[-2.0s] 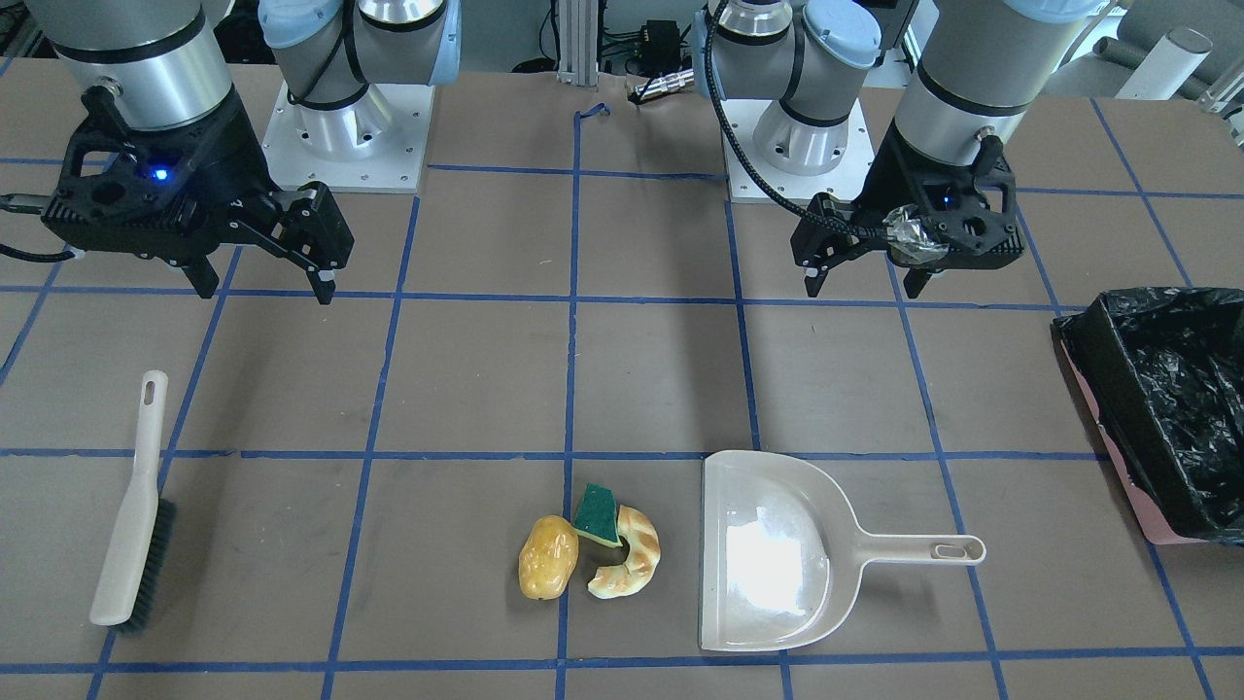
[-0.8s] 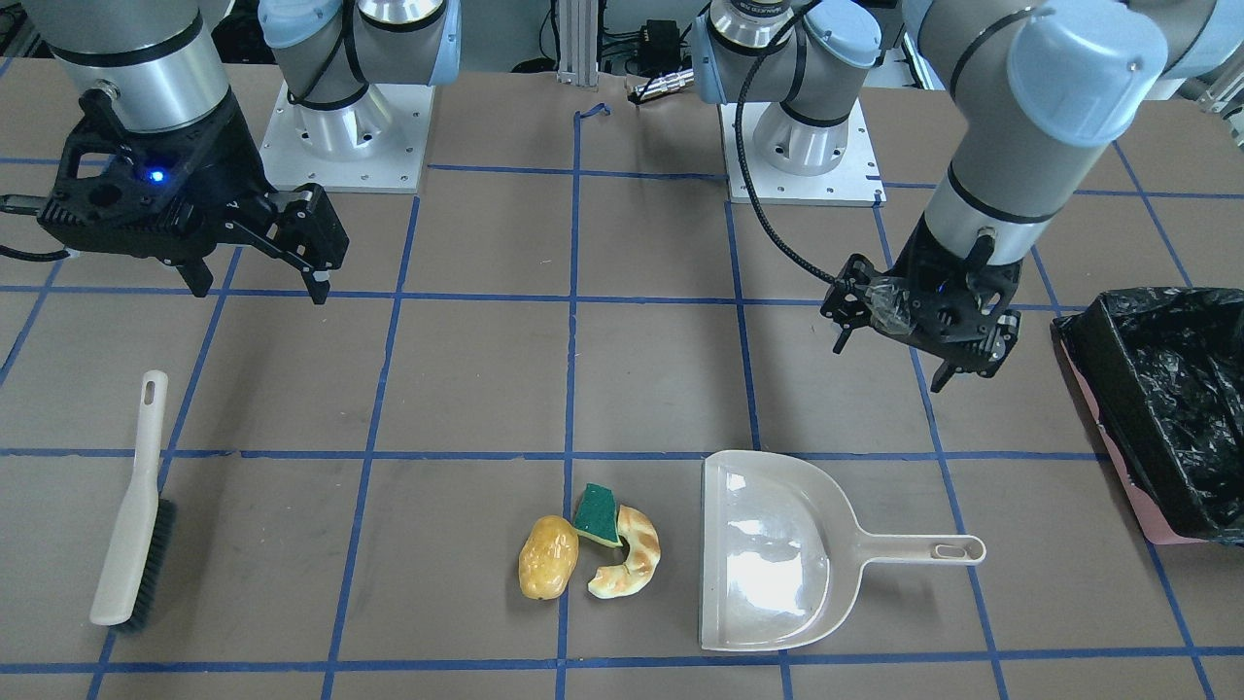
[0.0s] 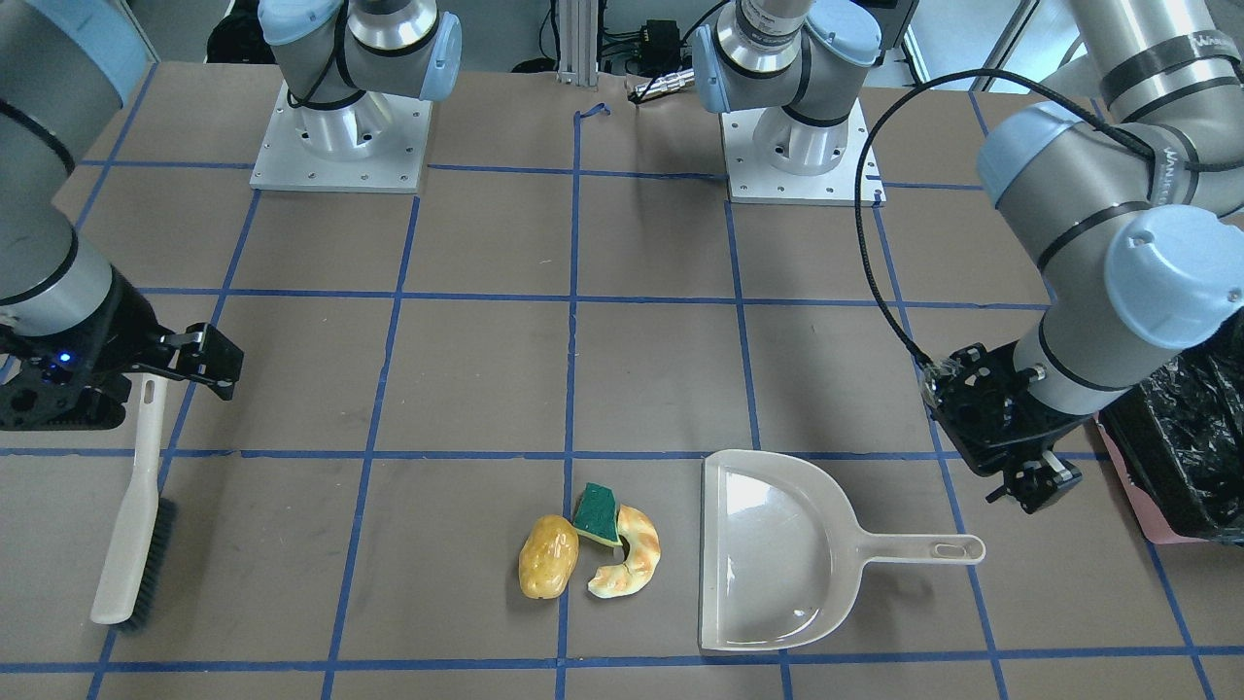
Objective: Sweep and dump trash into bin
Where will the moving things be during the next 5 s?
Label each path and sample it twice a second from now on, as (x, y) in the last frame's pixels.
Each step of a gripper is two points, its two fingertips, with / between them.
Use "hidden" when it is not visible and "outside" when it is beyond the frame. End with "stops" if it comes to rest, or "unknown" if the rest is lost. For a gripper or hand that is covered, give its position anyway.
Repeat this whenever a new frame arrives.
white hand brush: (136, 513) (136, 513) (137, 513) (148, 512) (160, 510) (168, 511) (174, 513) (281, 510) (405, 507) (479, 507) (521, 509)
yellow potato-shaped lump: (548, 556) (548, 556) (548, 556) (548, 556) (548, 556) (548, 556) (548, 556) (548, 556) (548, 556) (562, 560) (584, 567)
robot's left gripper: (985, 495)/(934, 421) (998, 562)/(963, 483) (946, 587)/(930, 507) (927, 585)/(915, 509) (925, 580)/(914, 509) (926, 571)/(916, 512) (926, 557)/(922, 529) (931, 558)/(927, 530) (919, 556)/(913, 529) (910, 554)/(903, 526) (905, 553)/(898, 526)
robot's right gripper: (231, 390)/(134, 390) (175, 427)/(87, 441) (188, 415)/(108, 433) (185, 413)/(132, 425) (175, 412)/(150, 417) (162, 411)/(138, 414) (193, 408)/(169, 408) (325, 412)/(302, 411) (462, 406)/(440, 403) (501, 400)/(480, 396) (529, 397)/(509, 392)

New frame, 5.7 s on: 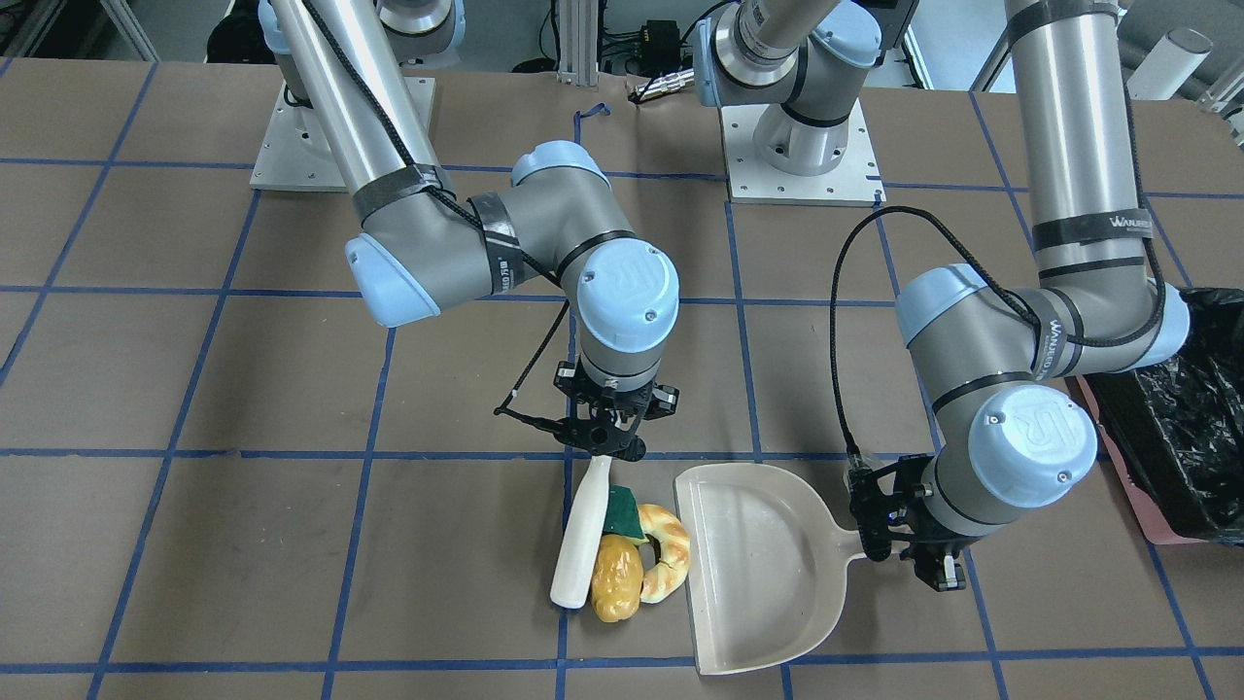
white hand brush: (583, 511) (647, 510) (709, 504) (730, 503) (708, 506) (685, 509) (575, 511) (426, 513) (276, 515) (174, 523) (118, 533)
white dustpan: (776, 564) (776, 564) (776, 564) (776, 564) (776, 564) (776, 564) (800, 543) (836, 513) (872, 482) (983, 401) (1119, 313)
yellow potato-shaped lump: (616, 577) (672, 593) (726, 610) (752, 618) (749, 617) (745, 617) (768, 596) (803, 566) (838, 537) (950, 450) (1091, 356)
green and yellow sponge: (620, 513) (679, 518) (738, 519) (761, 519) (747, 517) (733, 516) (753, 495) (788, 465) (822, 435) (931, 359) (1069, 278)
curved croissant: (665, 552) (722, 559) (774, 565) (800, 568) (797, 569) (794, 570) (818, 550) (855, 522) (892, 493) (998, 418) (1118, 334)
robot's left gripper: (905, 554)/(898, 526) (906, 554)/(898, 527) (906, 554)/(898, 527) (905, 554)/(898, 527) (904, 554)/(896, 527) (902, 553)/(894, 526) (902, 554)/(895, 526) (915, 547)/(907, 519) (982, 508)/(974, 479) (1132, 423)/(1125, 394) outside
robot's right gripper: (617, 413)/(597, 408) (685, 420)/(665, 415) (747, 411)/(726, 406) (794, 409)/(772, 404) (768, 407)/(747, 402) (727, 402)/(705, 398) (655, 403)/(632, 399) (477, 421)/(452, 418) (303, 410)/(278, 408) (212, 404)/(186, 402) (153, 432)/(127, 431)

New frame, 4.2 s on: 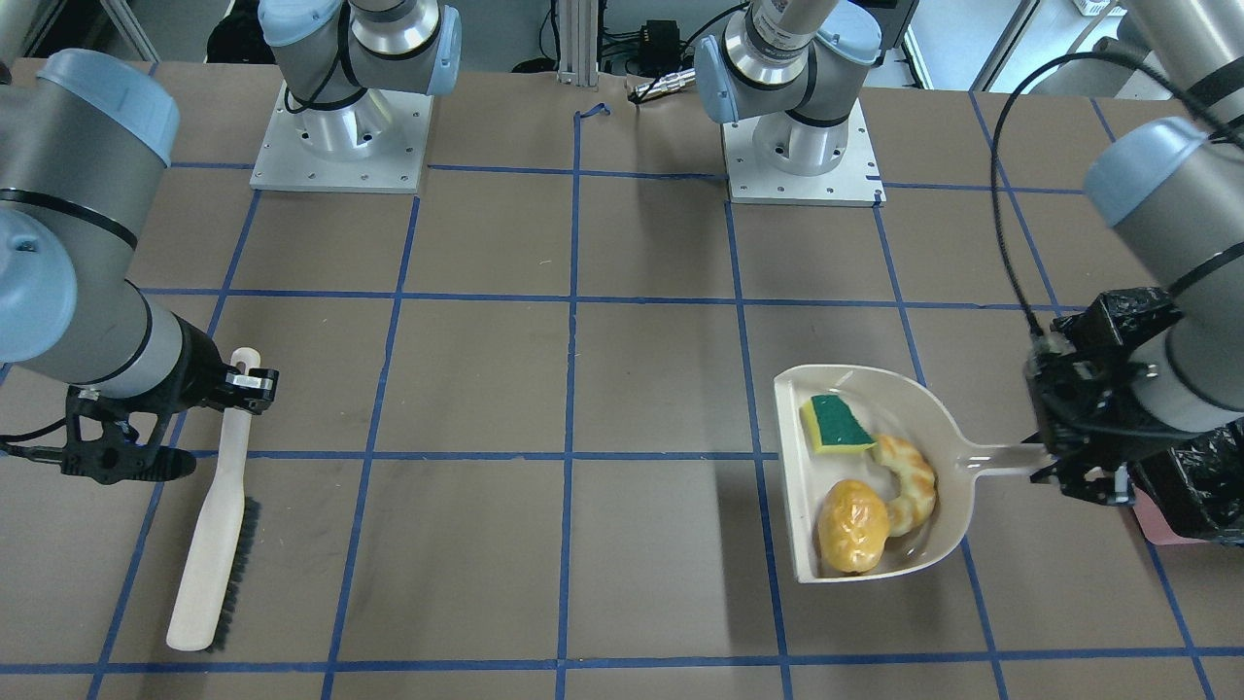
white hand brush: (218, 515) (147, 528) (117, 534) (114, 536) (112, 538) (120, 532) (128, 527) (138, 523) (146, 518) (150, 512) (152, 509)
white dustpan: (886, 471) (1045, 356) (1140, 316) (1193, 323) (1242, 332) (1238, 347) (1236, 364) (1234, 384) (1231, 400) (1224, 396) (1223, 393)
yellow potato-shaped lump: (851, 525) (1013, 403) (1116, 359) (1181, 366) (1240, 373) hidden hidden hidden (1228, 391) (1188, 368) (1160, 358)
green and yellow sponge: (836, 424) (992, 318) (1097, 283) (1170, 293) (1236, 303) hidden hidden hidden hidden hidden (1203, 330)
curved croissant: (906, 482) (1057, 377) hidden hidden hidden hidden hidden hidden hidden hidden (1210, 370)
robot's left gripper: (1029, 481)/(1021, 452) (1198, 383)/(1192, 355) outside outside outside outside outside outside outside outside outside
robot's right gripper: (262, 404)/(236, 402) (182, 409)/(156, 408) (146, 446)/(121, 446) (142, 442)/(118, 442) (143, 436)/(119, 436) (152, 429)/(129, 430) (156, 429)/(133, 430) (158, 429)/(135, 429) (166, 428)/(129, 428) (167, 428)/(128, 428) (135, 418)/(79, 418)

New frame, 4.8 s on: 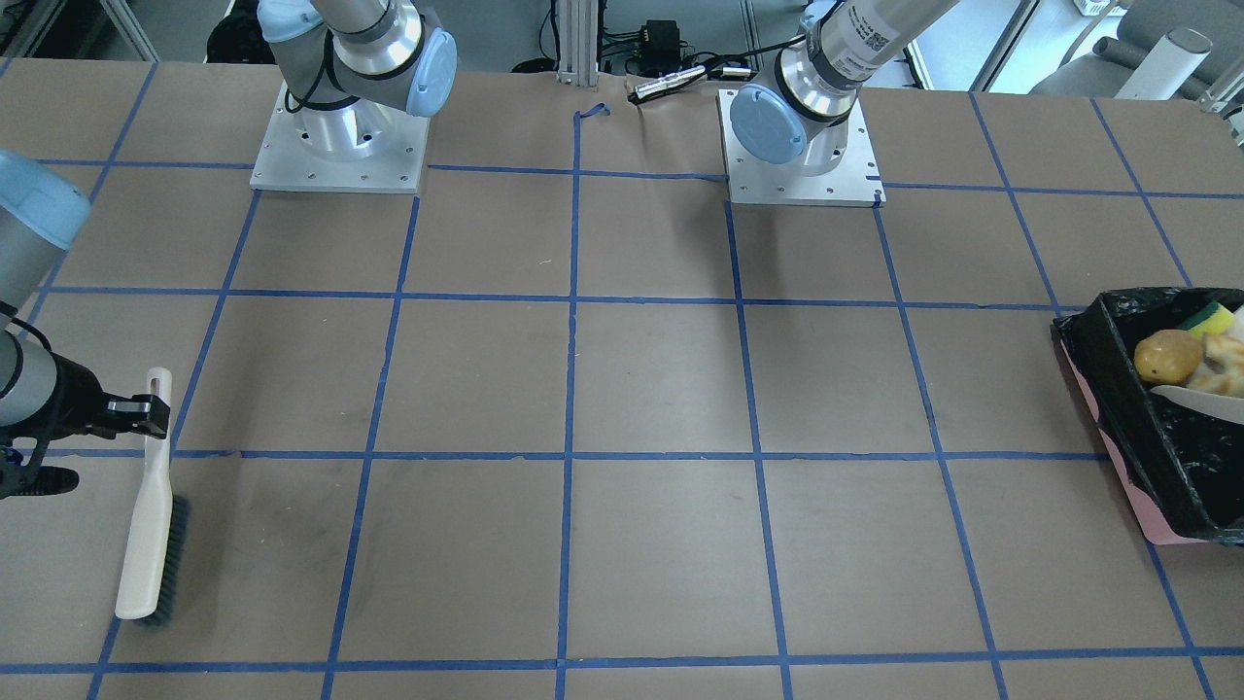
white dustpan: (1221, 395) (1226, 391) (1231, 388) (1235, 384) (1220, 382) (1196, 379) (1157, 384) (1025, 441) (924, 486) (860, 517) (821, 534)
yellow potato-shaped lump: (1168, 356) (1153, 360) (1137, 365) (1133, 366) hidden hidden hidden hidden hidden hidden hidden
green and yellow sponge: (1211, 321) (1194, 339) (1178, 357) (1174, 362) hidden hidden hidden hidden hidden hidden (1174, 362)
curved croissant: (1223, 364) (1197, 376) (1170, 388) (1164, 391) hidden hidden hidden hidden hidden hidden hidden
robot's left gripper: outside outside outside outside outside outside outside (1231, 463)/(1227, 437) (1065, 518)/(1057, 489) (986, 545)/(980, 516) (946, 554)/(942, 526)
robot's right gripper: (160, 429)/(116, 429) (113, 374)/(16, 372) (143, 319)/(32, 311) (291, 285)/(179, 278) (311, 239)/(200, 234) (316, 220)/(206, 216) stops

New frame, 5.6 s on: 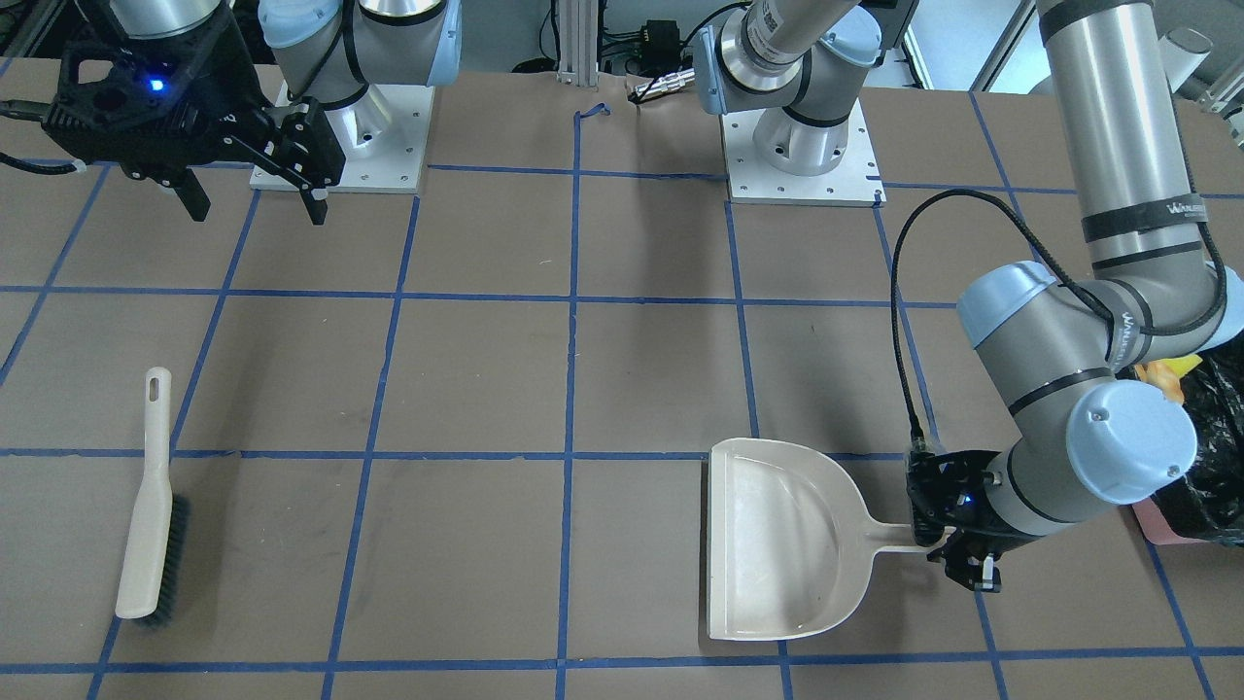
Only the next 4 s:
robot's left gripper: (933, 556)/(929, 529) (929, 560)/(926, 530) (947, 572)/(930, 510) (943, 538)/(899, 455) (943, 436)/(875, 360) (931, 326)/(841, 277) (915, 260)/(819, 242) (928, 262)/(828, 249) (932, 262)/(831, 249)

